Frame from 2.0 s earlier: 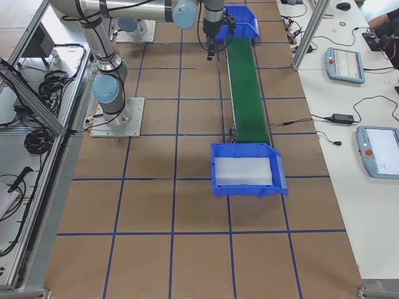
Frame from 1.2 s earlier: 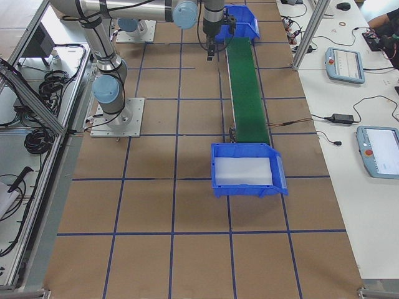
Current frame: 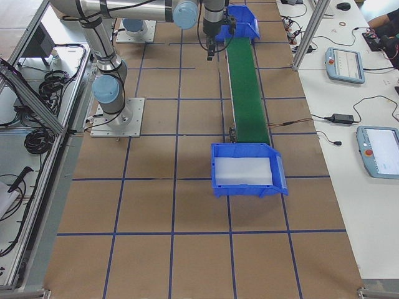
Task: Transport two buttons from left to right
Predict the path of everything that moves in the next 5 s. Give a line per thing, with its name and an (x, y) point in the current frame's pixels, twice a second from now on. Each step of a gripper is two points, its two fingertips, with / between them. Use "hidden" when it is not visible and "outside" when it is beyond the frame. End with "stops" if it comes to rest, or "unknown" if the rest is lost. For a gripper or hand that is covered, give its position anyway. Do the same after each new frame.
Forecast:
robot's left gripper: (223, 3)/(224, 10) (226, 15)/(227, 22) (227, 15)/(227, 22) (227, 14)/(228, 21) (226, 14)/(226, 21) (224, 16)/(224, 23) (225, 17)/(225, 20) (223, 9)/(223, 12) (227, 5)/(227, 8) (235, 17)/(234, 20) (239, 28)/(239, 31)

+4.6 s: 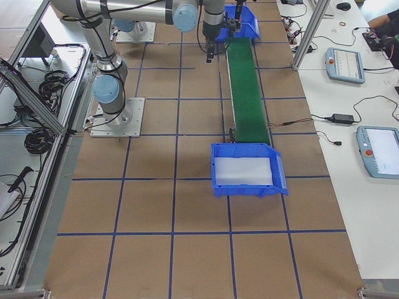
red push button: (238, 24) (238, 33) (238, 39) (238, 40) (238, 41) (238, 42) (239, 44) (239, 45) (239, 46) stops
robot's left gripper: (237, 20)/(236, 23) (239, 29)/(239, 32) (238, 31)/(238, 35) (239, 26)/(240, 32) (239, 14)/(241, 21) (234, 7)/(236, 15) (231, 11)/(234, 19) (230, 19)/(235, 26) (232, 23)/(236, 29) stops

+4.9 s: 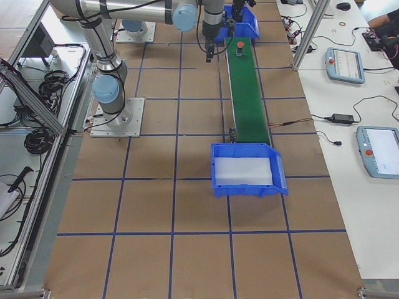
red push button: (239, 49) (240, 51) (240, 52) (240, 53) (241, 55) (241, 57) (241, 58) (241, 60) (241, 61) stops
yellow push button: hidden hidden hidden hidden hidden hidden hidden (234, 25) (237, 32) (239, 38) (239, 40)
robot's left gripper: (233, 22)/(237, 27) (233, 23)/(236, 28) (234, 25)/(236, 28) (235, 24)/(236, 27) (231, 15)/(232, 18) (225, 7)/(226, 10) (225, 12)/(226, 15) (231, 26)/(231, 29) (235, 32)/(235, 36) (235, 36)/(236, 39) (235, 36)/(235, 41)
robot's right gripper: (207, 49)/(208, 62) (207, 48)/(208, 61) (208, 48)/(209, 61) (207, 48)/(208, 61) (207, 48)/(208, 61) (207, 48)/(208, 61) (207, 48)/(208, 61) (207, 48)/(208, 61) (207, 48)/(208, 61) (208, 48)/(209, 61) (223, 43)/(225, 56)

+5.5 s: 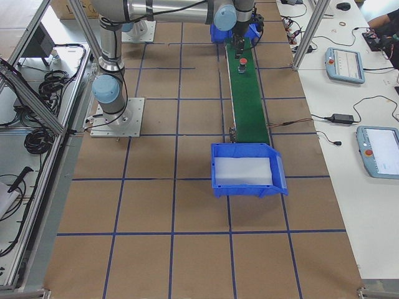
red push button: (242, 65) (242, 68) (242, 70) (243, 72) (243, 73) (243, 75) (244, 77) (244, 77) (246, 73) (247, 68) (246, 62)
yellow push button: (238, 42) hidden hidden hidden hidden hidden hidden hidden hidden hidden (240, 59)
robot's left gripper: (234, 28)/(235, 35) (221, 7)/(221, 14) outside outside outside outside outside stops
robot's right gripper: (234, 45)/(237, 58) (238, 53)/(241, 65) (239, 57)/(242, 69) (239, 59)/(241, 71) (239, 59)/(241, 71) (239, 62)/(241, 74) (240, 64)/(242, 77) (243, 68)/(245, 80) (246, 76)/(247, 82) (250, 69)/(251, 74) (247, 54)/(248, 59)

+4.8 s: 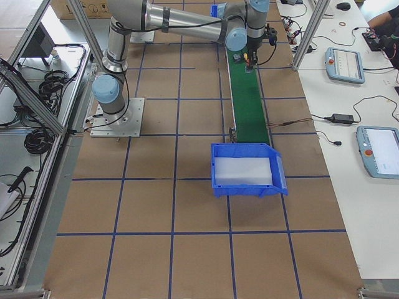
red push button: (248, 66) (246, 62) (251, 88) (254, 119) (253, 154) (249, 163) (246, 167) stops
yellow push button: (240, 58) (241, 60) hidden hidden (241, 64) (242, 66) (242, 68) (242, 69) hidden hidden hidden
robot's right gripper: (249, 61)/(251, 66) (246, 54)/(247, 59) (253, 74)/(255, 80) (254, 114)/(257, 121) (254, 151)/(259, 159) (251, 167)/(255, 174) (247, 163)/(250, 169) (244, 164)/(247, 171) (244, 158)/(252, 173) (242, 143)/(251, 159) (248, 120)/(258, 134)

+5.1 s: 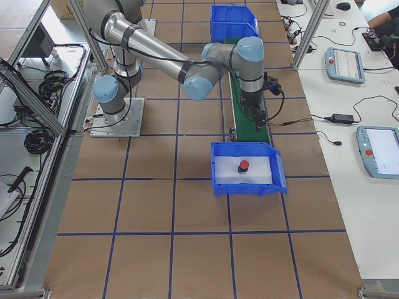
yellow push button: hidden hidden (244, 79) (244, 80) (244, 82) (244, 84) (245, 86) (245, 87) (246, 88) (247, 95) (251, 117)
robot's right gripper: (249, 117)/(259, 130) (249, 85)/(259, 97) (249, 75)/(256, 86) (246, 72)/(251, 83) (248, 71)/(252, 82) (246, 74)/(250, 85) (244, 77)/(248, 88) (243, 84)/(245, 94) (242, 87)/(243, 92) (245, 92)/(246, 99) (249, 117)/(252, 124)

